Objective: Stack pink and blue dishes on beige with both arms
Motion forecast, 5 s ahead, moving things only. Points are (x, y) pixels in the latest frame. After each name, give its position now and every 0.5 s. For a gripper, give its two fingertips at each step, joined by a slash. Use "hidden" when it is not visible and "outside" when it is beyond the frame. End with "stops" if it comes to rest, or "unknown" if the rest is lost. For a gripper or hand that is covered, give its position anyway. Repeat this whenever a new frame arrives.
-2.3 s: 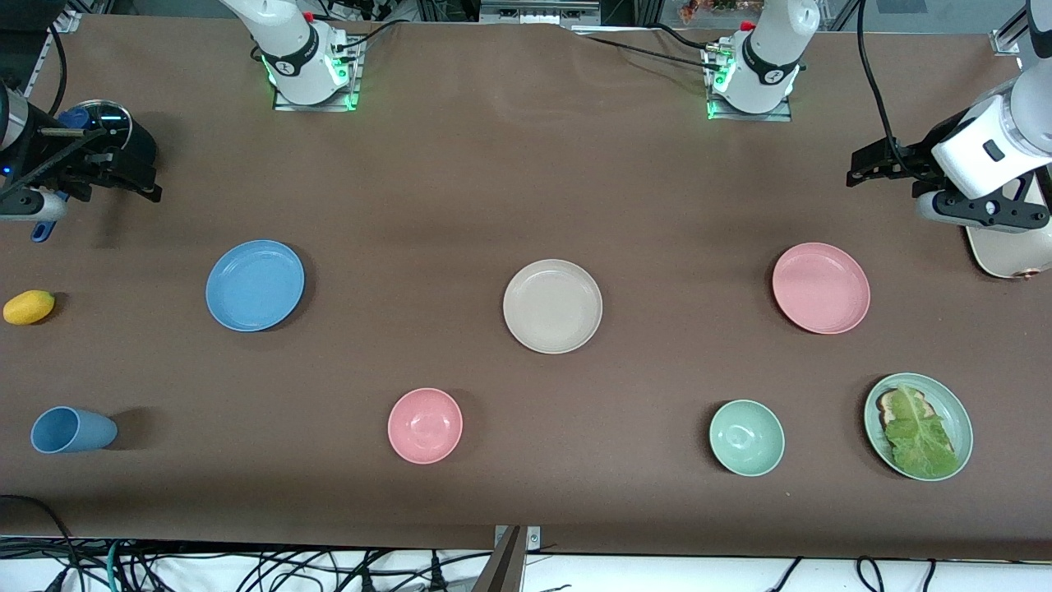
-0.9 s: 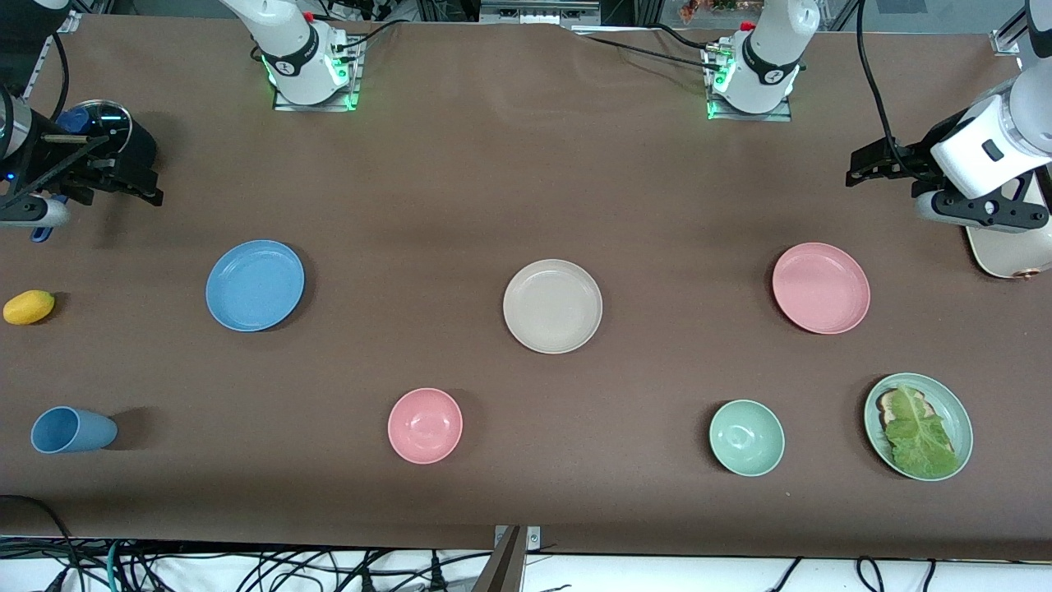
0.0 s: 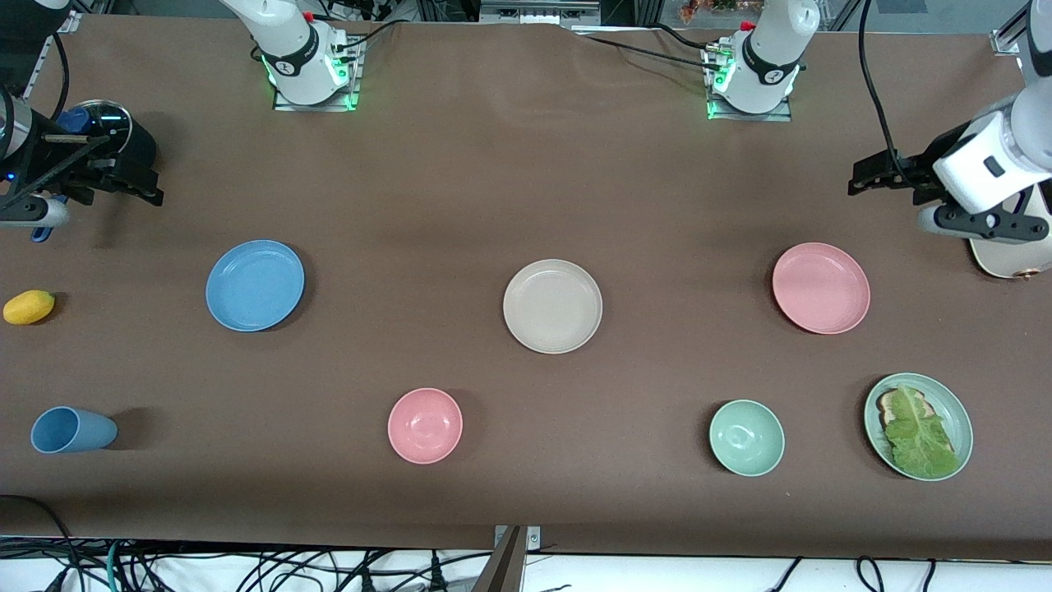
robot's left gripper: (852, 188)/(912, 197) (832, 241)/(889, 248) (823, 263)/(877, 269) (871, 299)/(921, 308) (883, 307)/(926, 319) (884, 309)/(920, 322) (879, 308)/(911, 321) (869, 306)/(896, 318) (852, 297)/(877, 307) (851, 288)/(875, 297) (852, 291)/(866, 296)

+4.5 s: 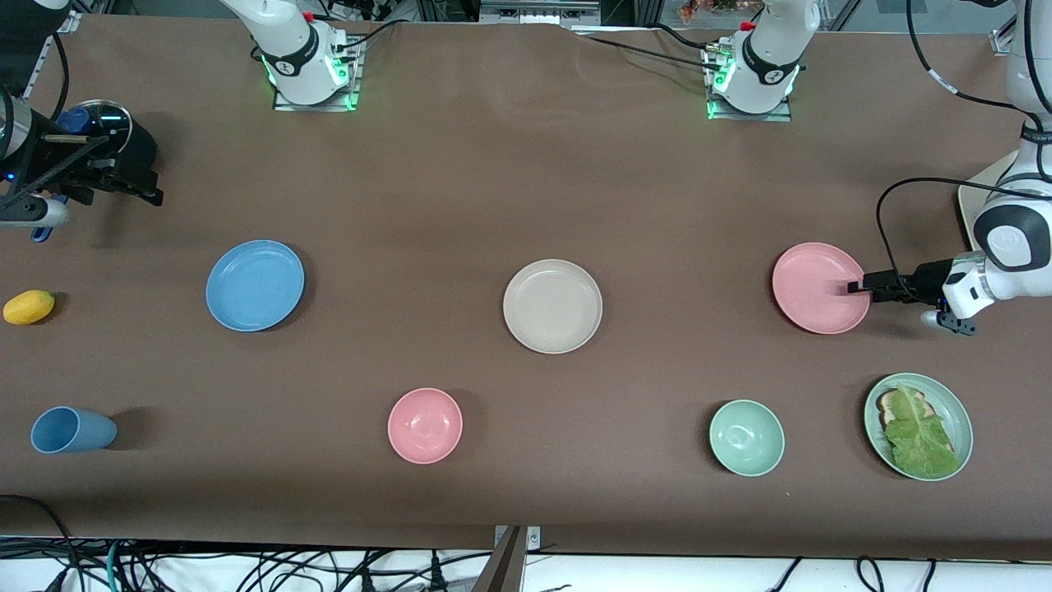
pink plate: (820, 288) (820, 288) (819, 288) (820, 290) (803, 298) (745, 305) (680, 306) (630, 307) (590, 308) (561, 309) (552, 310)
robot's left gripper: (851, 288)/(875, 297) (852, 291)/(866, 296) (858, 295)/(859, 295) (863, 300)/(865, 300) (852, 310)/(853, 310) (792, 315)/(794, 316) (727, 313)/(729, 313) (680, 312)/(682, 312) (636, 309)/(638, 309) (611, 307)/(613, 307) (595, 306)/(597, 306)

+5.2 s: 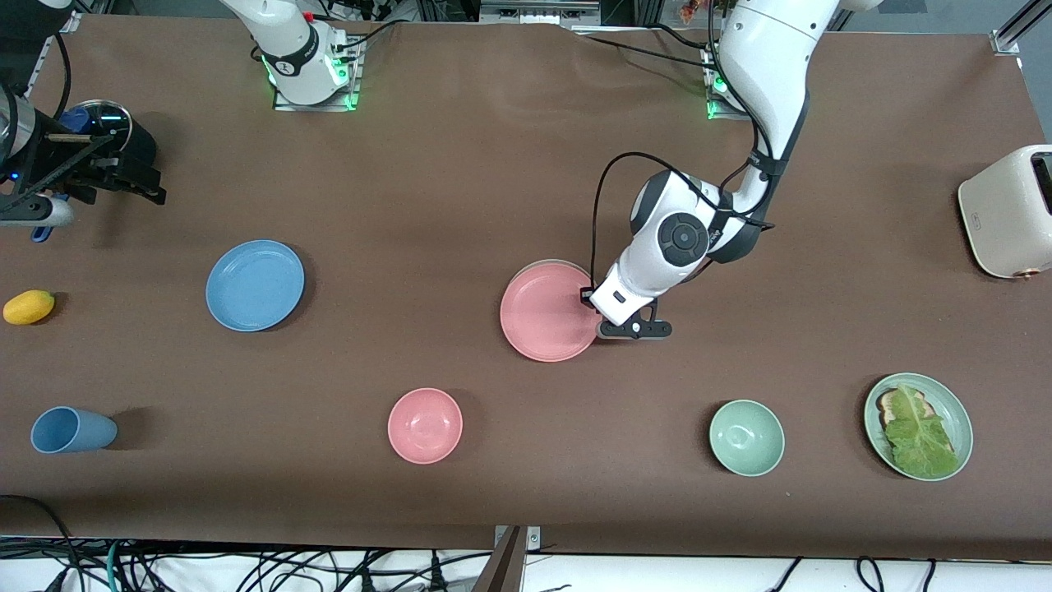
robot's left gripper: (598, 308)/(600, 308) (603, 309)/(605, 310) (608, 309)/(610, 309) (603, 308)/(617, 309) (598, 309)/(627, 310) (616, 312)/(648, 314) (652, 322)/(689, 327) (694, 327)/(739, 334) (746, 330)/(792, 335) (797, 331)/(844, 331) (817, 323)/(863, 322)
robot's right gripper: (97, 198)/(161, 199) (97, 198)/(161, 199) (97, 198)/(161, 199) (97, 198)/(161, 199) (97, 198)/(161, 199) (97, 198)/(161, 199) (98, 198)/(161, 198) (134, 207)/(193, 207) (128, 256)/(179, 259) (166, 286)/(207, 287) (190, 285)/(213, 285)

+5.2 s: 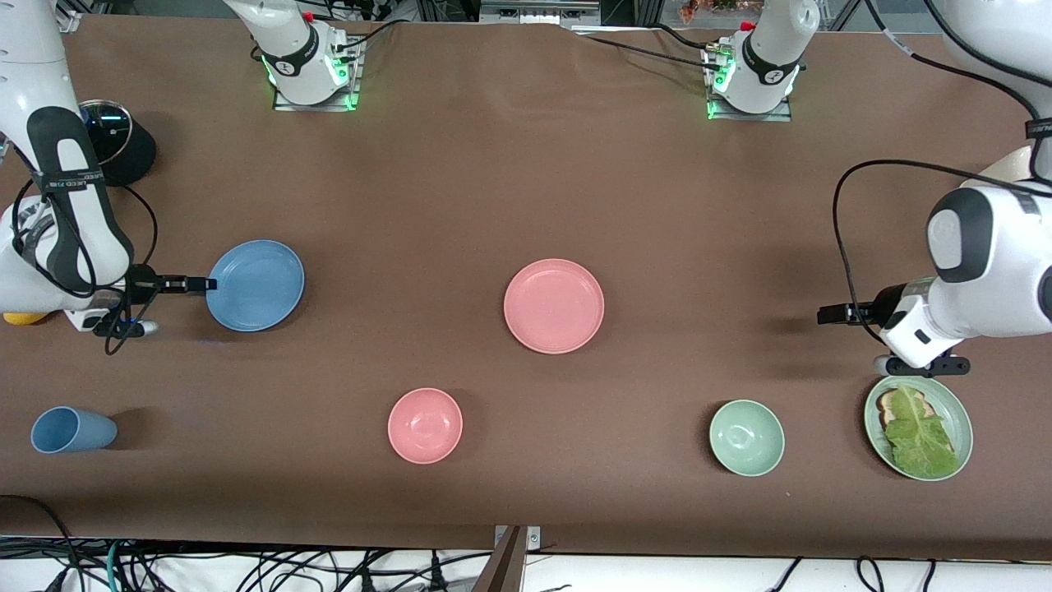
blue plate: (255, 285) (252, 291) (252, 291) (333, 302) (449, 317) (528, 306) (536, 290) (544, 302) (549, 304) stops
robot's left gripper: (821, 316)/(869, 316) (837, 293)/(889, 295) (858, 266)/(914, 270) (890, 238)/(952, 243) (876, 194)/(937, 200) (871, 173)/(934, 181) (873, 175)/(933, 179) (871, 179)/(933, 183) stops
robot's right gripper: (195, 284)/(214, 284) (211, 285)/(214, 285) (210, 286)/(211, 286) (271, 293)/(272, 293) (404, 306)/(406, 306) (479, 294)/(481, 294) (488, 285)/(490, 285) (495, 295)/(497, 295) (492, 298)/(507, 297) (404, 311)/(452, 316) (242, 287)/(299, 293)

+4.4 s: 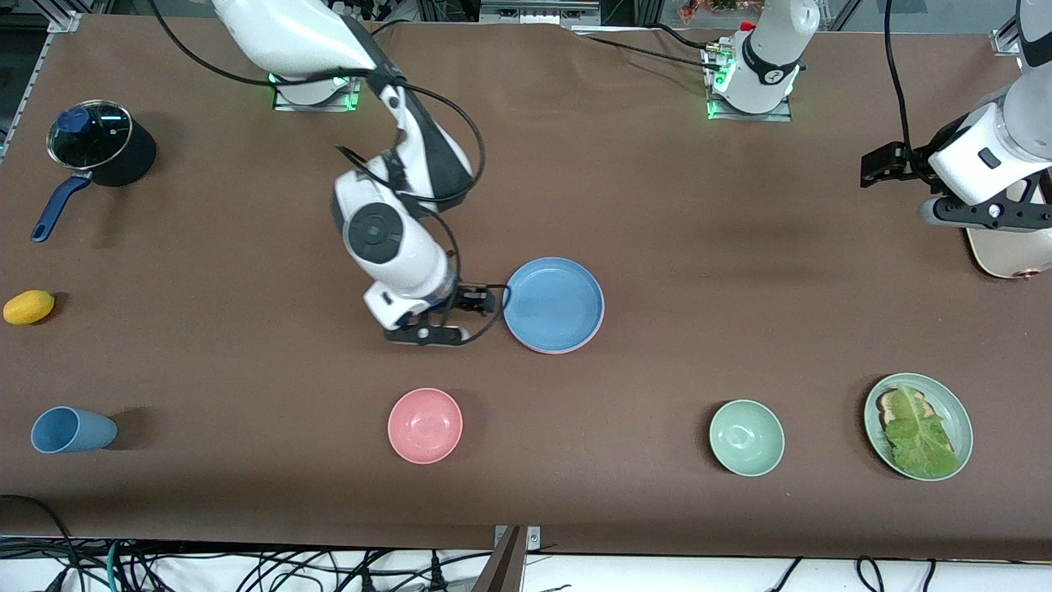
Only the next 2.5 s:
robot's right gripper: (442, 310)/(482, 312) (284, 295)/(339, 301) (151, 242)/(211, 250) (94, 207)/(154, 216) (94, 197)/(155, 201) (91, 197)/(152, 200)

